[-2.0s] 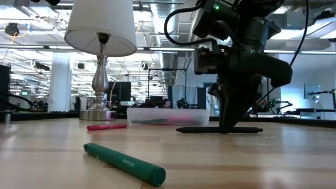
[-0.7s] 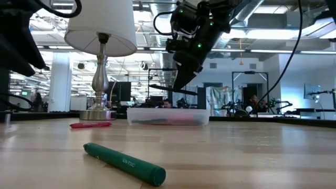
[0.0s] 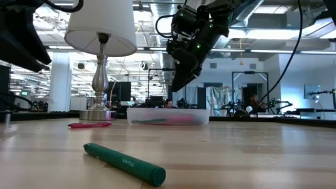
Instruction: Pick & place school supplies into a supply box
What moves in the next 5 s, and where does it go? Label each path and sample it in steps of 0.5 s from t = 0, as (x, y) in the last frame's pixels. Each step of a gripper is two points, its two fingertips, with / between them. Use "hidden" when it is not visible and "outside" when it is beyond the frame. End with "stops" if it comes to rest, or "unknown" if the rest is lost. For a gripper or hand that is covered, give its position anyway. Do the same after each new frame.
robot's left gripper: (49, 62)/(40, 69) (74, 63)/(71, 70) (110, 67)/(106, 73) outside outside (131, 11)/(130, 8) (105, 66)/(103, 65) (99, 91)/(98, 89) (96, 96)/(94, 95) (93, 116)/(90, 118) (94, 118)/(92, 120)
robot's right gripper: (171, 90)/(173, 91) (164, 45)/(163, 46) outside outside outside outside outside outside outside/(269, 2) stops

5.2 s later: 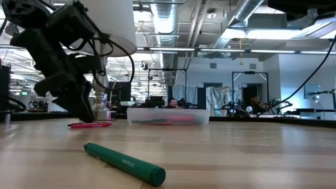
black crayon: (88, 124) (82, 124) (83, 124) (81, 124) (81, 123) (109, 101) (142, 91) (152, 105) (155, 117) (156, 121) (156, 121)
robot's left gripper: (95, 120)/(92, 122) (92, 128)/(90, 130) (83, 133)/(82, 134) (82, 131)/(81, 131) (87, 127)/(86, 127) (117, 102)/(117, 102) (152, 84)/(152, 84) (158, 103)/(159, 103) (160, 100)/(162, 101) (164, 90)/(164, 91) (134, 62)/(131, 62)
robot's right gripper: outside/(269, 2) outside/(269, 2) outside/(269, 2) outside/(270, 4) outside/(270, 4) (276, 0)/(270, 4) (276, 1)/(270, 5) (277, 4)/(270, 8) (277, 5)/(270, 9) (284, 14)/(275, 18) (239, 15)/(235, 20)

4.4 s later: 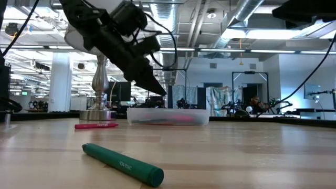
green crayon: (123, 164) (123, 164) (123, 164) (123, 164) (123, 164) (123, 164) (123, 164) (123, 164) (100, 164) (70, 164) (77, 161)
robot's left gripper: (165, 94)/(166, 95) (141, 67)/(138, 67) (113, 46)/(109, 47) (88, 37)/(84, 38) (77, 28)/(73, 29) (77, 29)/(73, 30) (77, 29)/(73, 30) (77, 29)/(73, 30) (77, 29)/(73, 30) (77, 30)/(73, 31) (76, 35)/(72, 36)
robot's right gripper: (281, 8)/(273, 12) (249, 24)/(244, 28) (198, 13)/(193, 23) (142, 60)/(144, 70) (113, 100)/(119, 108) (122, 139)/(129, 142) (101, 131)/(111, 137) (114, 140)/(124, 143) (103, 132)/(115, 137) (76, 160)/(100, 165) (95, 174)/(105, 168)

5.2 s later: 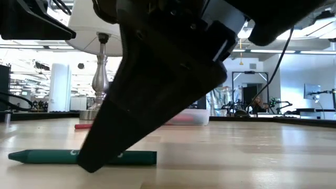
green crayon: (83, 157) (88, 154) (88, 153) (108, 147) (139, 120) (150, 115) (156, 117) (163, 119) stops
robot's left gripper: (76, 35)/(72, 36) (76, 35)/(72, 36) (76, 35)/(72, 37) (76, 36)/(72, 38) (76, 37)/(71, 39) (75, 37)/(71, 39) (75, 39)/(70, 41) (75, 39)/(70, 41) (75, 39)/(70, 41) (73, 41)/(67, 43) (79, 41)/(76, 42)
robot's right gripper: (108, 178)/(115, 170) (135, 177)/(137, 171) (136, 172)/(136, 171) (136, 155)/(136, 155) (160, 121)/(160, 121) (163, 91)/(164, 91) (175, 93)/(175, 93) (180, 98)/(181, 98) (180, 93)/(183, 91) (181, 45)/(181, 46) (218, 26)/(214, 29)

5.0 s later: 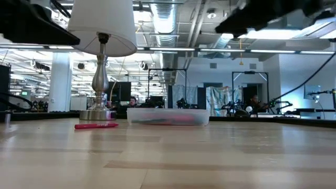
pink-red crayon: (96, 126) (96, 126) (96, 126) (96, 126) (96, 126) (96, 126) (96, 126) (94, 125) (86, 125) (120, 102) (153, 89)
robot's left gripper: (79, 41)/(76, 42) (105, 73)/(105, 72) (108, 91)/(108, 90) (109, 98)/(109, 97) (104, 110)/(103, 109) (102, 116)/(102, 116) (98, 131)/(98, 133) (88, 133)/(86, 135) (86, 127)/(86, 127) (123, 98)/(122, 99) (154, 85)/(154, 86)
robot's right gripper: (218, 26)/(214, 29) (246, 21)/(239, 25) (246, 24)/(239, 27) (247, 22)/(240, 26) (253, 18)/(245, 22) (253, 18)/(245, 22) (253, 18)/(245, 22) (254, 19)/(245, 23) (254, 21)/(246, 25) stops

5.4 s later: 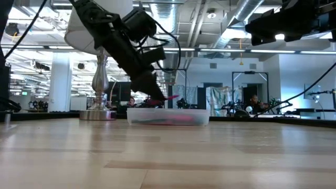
black pen: (171, 120) (171, 120) (171, 120) (171, 120) (171, 120) (171, 119) (172, 119) (176, 120) (179, 121) stops
pink-red crayon: (162, 100) (164, 121) (164, 122) (164, 122) (164, 122) (162, 122) (163, 122) (165, 124) (167, 126) stops
green crayon: (164, 120) (164, 120) (164, 120) (164, 120) (164, 120) (163, 119) (164, 118) (166, 119) (170, 120) (172, 121) (172, 121)
clear plastic supply box: (168, 117) (168, 117) (168, 117) (168, 117) (168, 117) (168, 117) (170, 117) (174, 117) (178, 118) stops
robot's left gripper: (165, 98)/(165, 98) (168, 97)/(169, 99) (169, 98)/(170, 101) (165, 103)/(166, 105) (163, 105)/(164, 106) (163, 112)/(164, 114) (164, 115)/(166, 116) (169, 116)/(169, 116) (177, 112)/(176, 112) (181, 107)/(180, 108) (182, 97)/(184, 101)

